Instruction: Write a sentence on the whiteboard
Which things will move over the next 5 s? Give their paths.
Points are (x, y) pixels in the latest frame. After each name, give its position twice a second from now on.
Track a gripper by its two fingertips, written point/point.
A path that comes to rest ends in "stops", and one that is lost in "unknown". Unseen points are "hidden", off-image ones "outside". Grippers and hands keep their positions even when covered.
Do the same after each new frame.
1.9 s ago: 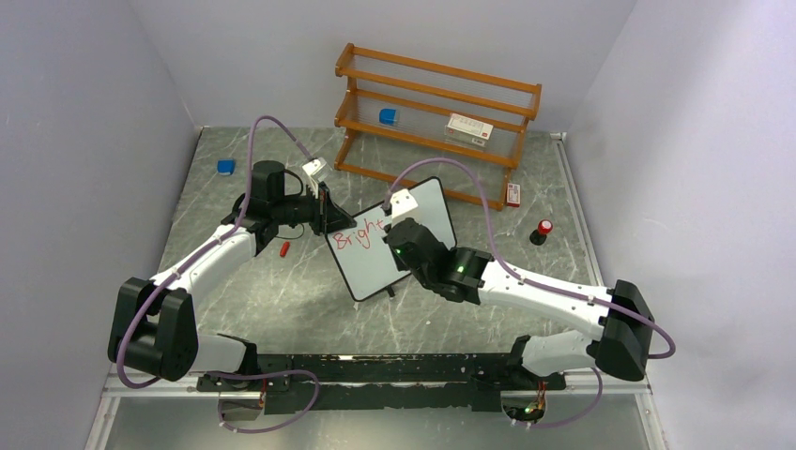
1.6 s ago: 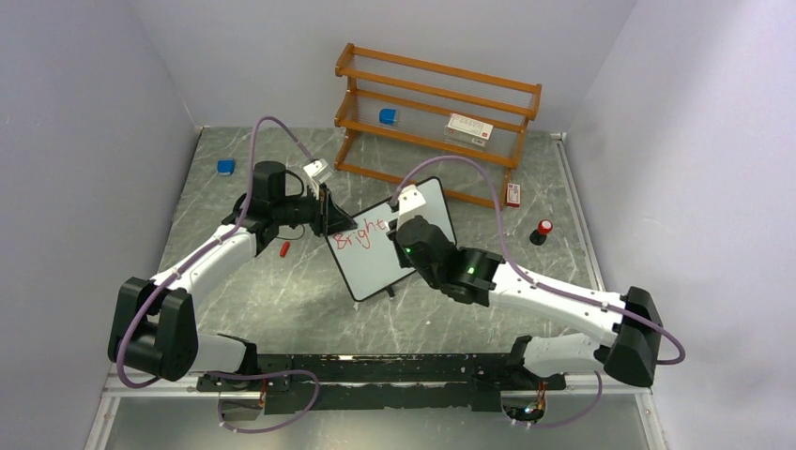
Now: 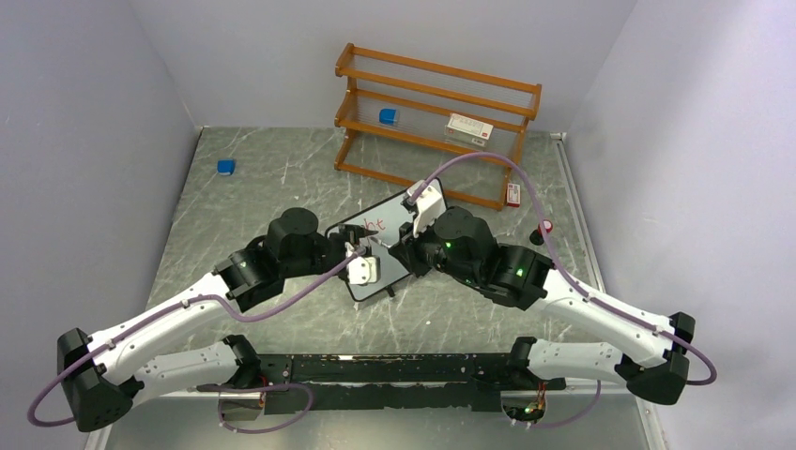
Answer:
white marker with red tip: (392, 249) (393, 251) (393, 252) (392, 254) (392, 254) (396, 250) (401, 246) (405, 242) (396, 251) (385, 259) (383, 263)
robot's left gripper: (378, 233)/(379, 259) (382, 237)/(383, 250) (383, 246)/(383, 248) (383, 246)/(383, 248) (381, 249)/(381, 250) (376, 236)/(377, 250) (329, 190)/(353, 222) (300, 214)/(335, 225) (314, 238)/(335, 242) (334, 247)/(344, 252) (329, 225)/(338, 230)
robot's right gripper: (391, 248)/(394, 245) (386, 252)/(388, 249) (384, 249)/(387, 247) (379, 254)/(387, 247) (382, 255)/(385, 252) (385, 252)/(388, 250) (403, 250)/(406, 248) (406, 244)/(409, 241) (397, 252)/(400, 250) (386, 261)/(388, 258) (382, 263)/(385, 260)

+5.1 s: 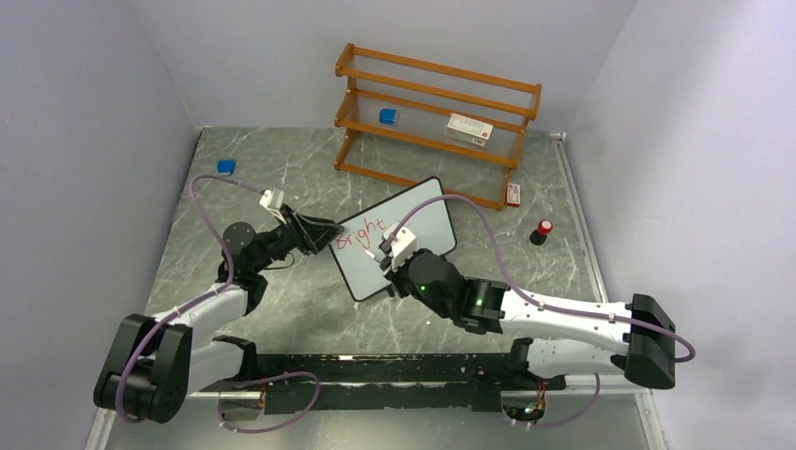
white marker with red tip: (382, 264) (374, 269) (367, 274) (363, 276) (358, 277) stops
robot's right gripper: (382, 264)/(385, 261) (369, 268)/(372, 266) (370, 272)/(373, 269) (369, 273)/(372, 271) (367, 274)/(370, 271) (362, 273)/(365, 270) (365, 277)/(367, 274) (367, 282)/(369, 279) (365, 277)/(367, 275) (365, 271)/(368, 269) (370, 276)/(373, 274)

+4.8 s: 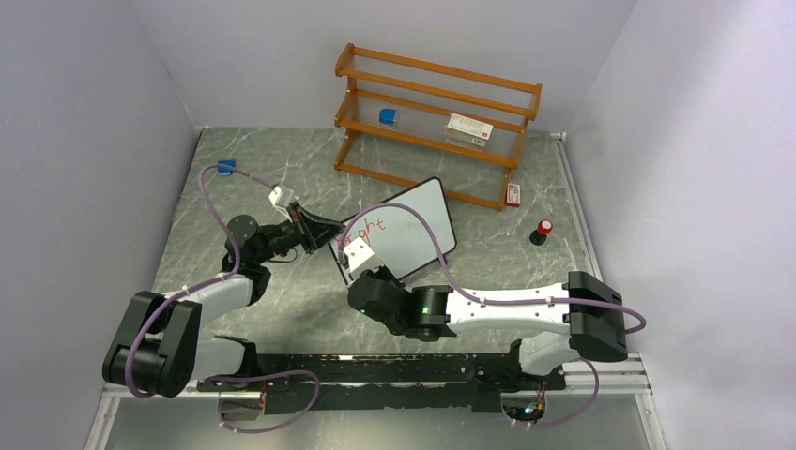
white marker with red tip: (353, 275) (353, 276) (354, 274) (354, 273) (355, 272) (357, 272) (360, 271) (363, 271) (371, 267) stops

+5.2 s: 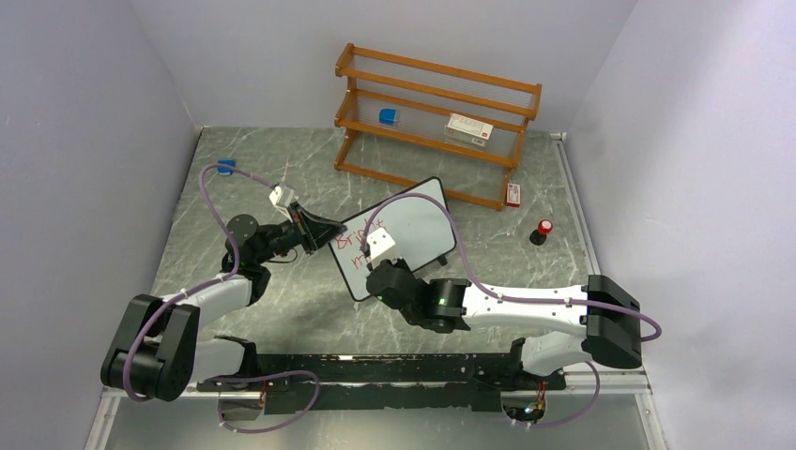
robot's right gripper: (383, 271)/(386, 269) (385, 266)/(388, 264) (383, 264)/(386, 262) (379, 261)/(382, 259) (378, 262)/(381, 260) (385, 256)/(388, 254) (385, 257)/(388, 255) (386, 260)/(389, 258) (389, 265)/(392, 263) (387, 262)/(390, 260) (389, 254)/(392, 252)

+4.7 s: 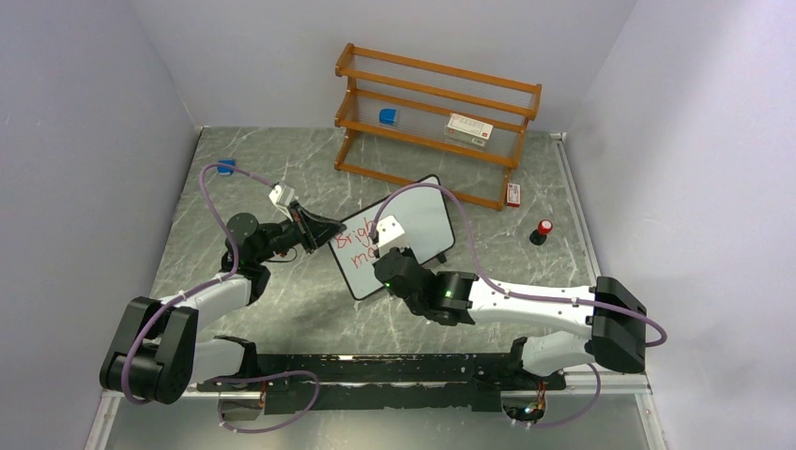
white marker with red tip: (379, 256) (381, 256) (382, 255) (383, 255) (384, 252) (388, 250) (392, 250) (401, 249) stops
robot's right gripper: (387, 258)/(390, 256) (390, 255)/(393, 254) (393, 262)/(396, 260) (391, 259)/(394, 257) (391, 253)/(394, 251) (393, 252)/(397, 250) (397, 258)/(400, 256) (399, 255)/(402, 254) (405, 249)/(408, 248) stops

